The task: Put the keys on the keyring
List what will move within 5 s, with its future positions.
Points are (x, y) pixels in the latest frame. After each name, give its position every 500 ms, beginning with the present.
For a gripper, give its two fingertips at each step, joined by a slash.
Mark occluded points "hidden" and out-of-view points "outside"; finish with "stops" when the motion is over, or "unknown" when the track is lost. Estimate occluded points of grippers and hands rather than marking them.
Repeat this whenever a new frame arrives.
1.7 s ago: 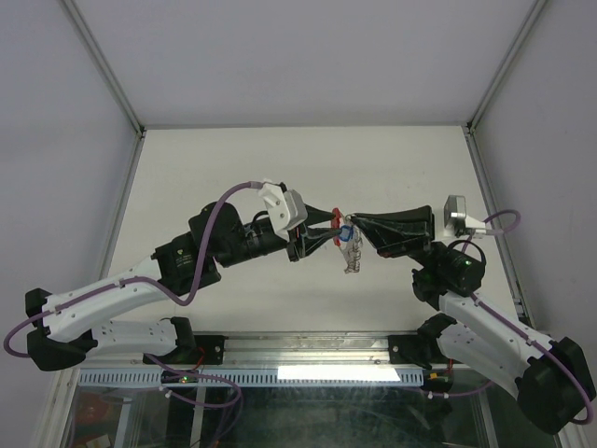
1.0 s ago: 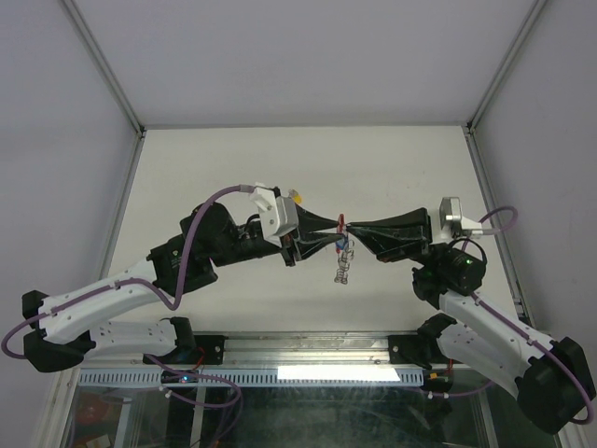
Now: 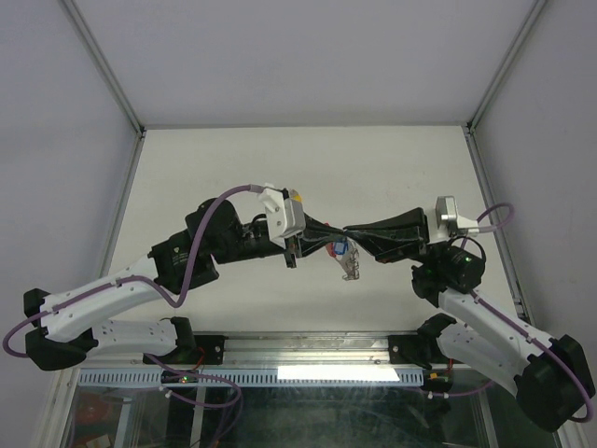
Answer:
metal keyring holder with red handle: (343, 250) (329, 244) (314, 237) (300, 231) (301, 236) (301, 241) (300, 246) (299, 250) stops
key with blue tag: (340, 247) (331, 241) (323, 234) (315, 227) (312, 233) (304, 242) (291, 253) (278, 265) (271, 271) stops
robot's left gripper: (344, 234)/(345, 235) (338, 232)/(339, 233) (329, 219)/(329, 220) (308, 213)/(309, 213) (303, 219)/(303, 219) (291, 224)/(291, 225) (277, 235)/(277, 235) (271, 259)/(272, 259) (269, 258)/(274, 259) (278, 210)/(286, 212) (279, 194)/(287, 197)
robot's right gripper: (346, 227)/(346, 227) (350, 231)/(351, 222) (352, 207)/(359, 199) (350, 214)/(363, 201) (349, 217)/(367, 209) (342, 227)/(370, 217) (339, 237)/(366, 227) (334, 249)/(356, 239) stops

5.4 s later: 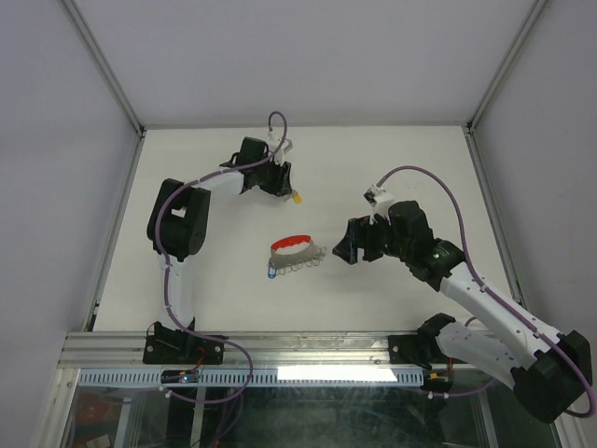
key with yellow tag: (293, 196) (296, 197) (309, 209) (335, 240) (361, 271) stops
robot's left gripper: (284, 188)/(292, 192) (293, 190)/(295, 191) (295, 190)/(296, 190) (352, 225)/(353, 226) (361, 261)/(361, 261) (353, 251)/(356, 256) (309, 234)/(315, 238) (275, 262)/(284, 263) (253, 237)/(265, 237) (243, 233)/(256, 234) (238, 234)/(252, 236)
robot's right gripper: (334, 250)/(354, 243) (335, 250)/(354, 242) (336, 252)/(356, 246) (386, 227)/(411, 229) (402, 223)/(429, 228) (397, 226)/(424, 230) (380, 234)/(408, 235) (360, 239)/(386, 236) (304, 268)/(318, 247) (290, 291)/(286, 268) (280, 280)/(276, 269)

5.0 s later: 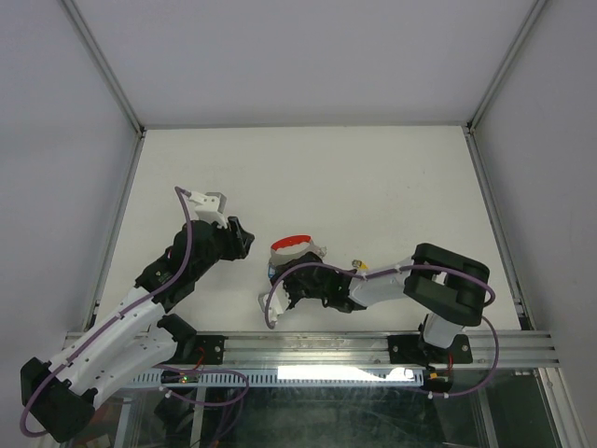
metal keyring holder with red handle: (296, 253) (296, 253) (296, 253) (297, 250) (301, 242) (306, 232) (298, 231) (298, 231) (298, 231) (298, 233) (299, 250)
key with blue tag: (271, 272) (271, 272) (271, 272) (271, 270) hidden hidden (277, 229) (277, 229) (277, 229) (277, 229) hidden
robot's left gripper: (238, 234)/(252, 235) (237, 234)/(250, 235) (236, 235)/(250, 236) (235, 236)/(249, 237) (233, 232)/(247, 234) (244, 232)/(257, 237) (259, 229)/(269, 235) (248, 222)/(261, 224) (245, 226)/(257, 226) (246, 229)/(258, 228) (246, 233)/(257, 232)
robot's right gripper: (280, 280)/(276, 268) (279, 276)/(275, 268) (275, 279)/(271, 272) (272, 272)/(272, 272) (275, 247)/(275, 247) (296, 218)/(296, 218) (295, 220)/(295, 220) (294, 220)/(303, 214) (307, 227)/(323, 219) (313, 230)/(323, 225) (318, 242)/(323, 239)

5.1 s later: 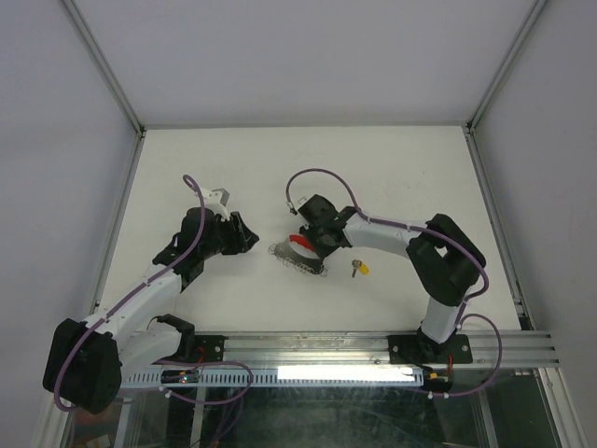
metal keyring holder with red handle: (299, 255) (302, 264) (304, 273) (300, 271) (300, 270) (298, 273) (298, 273) (298, 273) (298, 272) (299, 272) (302, 269)
robot's left gripper: (246, 237)/(257, 237) (249, 246)/(259, 245) (250, 248)/(260, 247) (250, 248)/(260, 248) (257, 248)/(266, 248) (264, 254)/(271, 253) (259, 249)/(264, 249) (268, 266)/(274, 266) (268, 264)/(275, 266) (269, 268)/(277, 271) (277, 266)/(278, 266)
robot's right gripper: (319, 254)/(323, 251) (320, 273)/(331, 265) (311, 266)/(320, 259) (310, 265)/(316, 260) (313, 262)/(317, 259) (316, 263)/(317, 263) (318, 261)/(327, 256) (315, 262)/(324, 257) stops

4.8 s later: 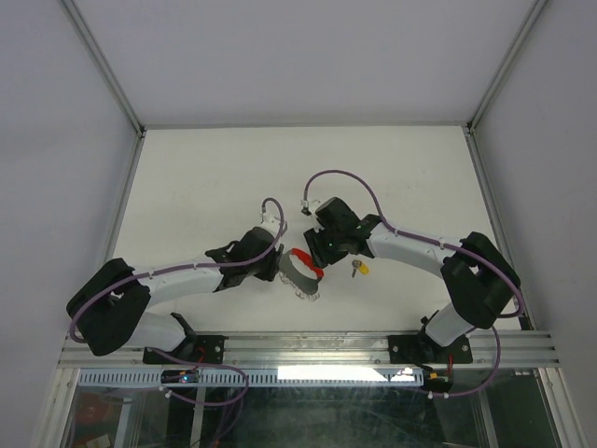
metal keyring holder with red handle: (299, 272) (303, 264) (307, 256) (308, 256) (313, 261) (315, 265) stops
key with blue tag: hidden hidden (286, 259) hidden (295, 265) (294, 271) (293, 272) (292, 272) (290, 272) (292, 273) (299, 283)
robot's left gripper: (271, 266)/(277, 269) (278, 265)/(278, 266) (280, 254)/(281, 254) (284, 255)/(285, 255) (297, 259)/(297, 259) (297, 265)/(297, 266) stops
robot's right gripper: (313, 264)/(323, 259) (316, 264)/(326, 259) (322, 253)/(333, 249) (316, 258)/(326, 244) (316, 261)/(321, 246) (311, 268)/(310, 252) (303, 270)/(300, 256) (297, 271)/(294, 259) (296, 265)/(295, 263) (296, 263)/(296, 263) (301, 264)/(300, 263)

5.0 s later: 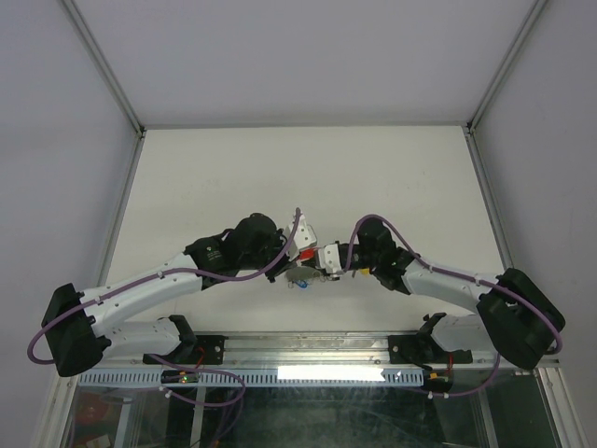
metal keyring holder with red handle: (312, 266) (312, 266) (312, 266) (312, 266) (312, 266) (312, 266) (309, 263) (299, 258) (307, 248) (318, 246) (322, 252)
key with blue tag: (299, 284) (299, 284) hidden hidden hidden hidden hidden (293, 247) (301, 240) (307, 240) (307, 248)
robot's left gripper: (296, 265)/(296, 266) (280, 252)/(281, 254) (245, 231)/(250, 233) (244, 231)/(250, 232) (244, 231)/(250, 233) (244, 231)/(250, 233) (243, 230)/(249, 232) (250, 234)/(256, 236) (261, 235)/(277, 245) (264, 233)/(281, 244) (268, 228)/(285, 240)
robot's right gripper: (300, 263)/(300, 263) (305, 271)/(303, 265) (296, 290)/(291, 281) (295, 292)/(289, 285) (291, 290)/(286, 284) (288, 285)/(288, 284) (287, 273)/(287, 273) (295, 250)/(295, 250) (308, 230)/(308, 230) (315, 224)/(315, 224) (315, 235)/(315, 235)

